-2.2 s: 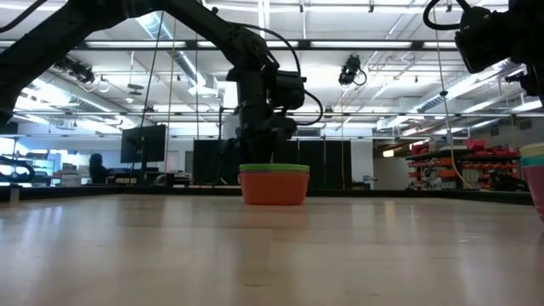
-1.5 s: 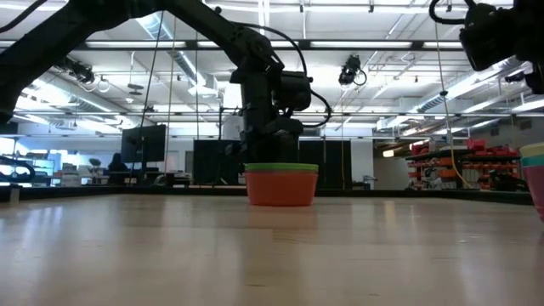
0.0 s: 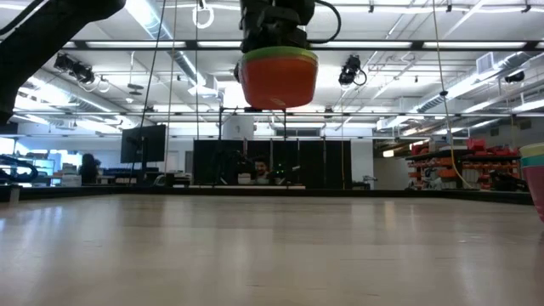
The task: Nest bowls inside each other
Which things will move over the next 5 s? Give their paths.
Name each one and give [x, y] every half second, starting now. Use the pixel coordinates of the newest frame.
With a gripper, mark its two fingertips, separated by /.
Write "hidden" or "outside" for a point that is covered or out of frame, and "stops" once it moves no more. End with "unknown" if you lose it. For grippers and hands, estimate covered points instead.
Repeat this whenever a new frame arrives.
orange and green bowl stack: [279, 78] [273, 73] [272, 72] [284, 69] [313, 82] [340, 121] [325, 158] [324, 160] [321, 165] stops
pink, teal and yellow bowl stack: [539, 180] [487, 186] [392, 186] [350, 185] [350, 185] [349, 185] [325, 184] stops
robot's left gripper: [267, 95]/[267, 95] [260, 93]/[261, 93] [261, 92]/[261, 91] [268, 92]/[268, 91] [299, 98]/[300, 97] [323, 139]/[324, 139] [307, 166]/[307, 166] [304, 171]/[306, 170] [304, 145]/[313, 138] [298, 65]/[305, 54] outside
robot's right gripper: outside outside [418, 176]/[418, 176] [373, 102]/[373, 102] [409, 17]/[409, 17] [425, 5]/[425, 5] [424, 5]/[424, 5] [423, 4]/[423, 4] [423, 4]/[423, 5] [419, 4]/[419, 6] outside

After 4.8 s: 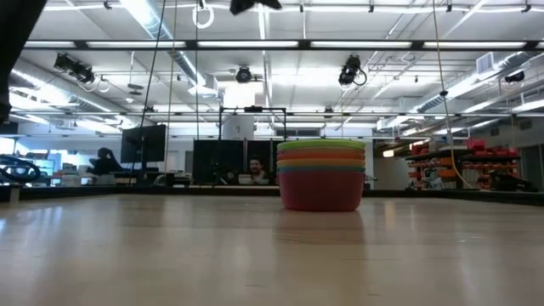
robot's left gripper: [282, 9]/outside outside outside outside outside outside outside outside outside outside outside

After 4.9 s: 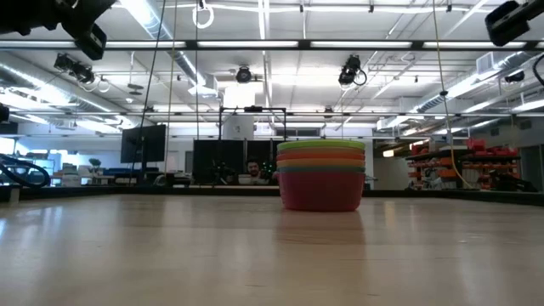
robot's left gripper: outside [118, 2]/outside outside [121, 5]/outside [121, 27]/[109, 12] [121, 67]/[111, 53] [125, 71]/[119, 60] [138, 32]/[129, 17] [142, 46]/[133, 32] [143, 79]/[136, 69] [144, 81]/[137, 70]
robot's right gripper: outside outside outside/[436, 2] [419, 30]/[418, 31] [408, 65]/[408, 67] [408, 96]/[407, 97] [409, 108]/[409, 109] stops

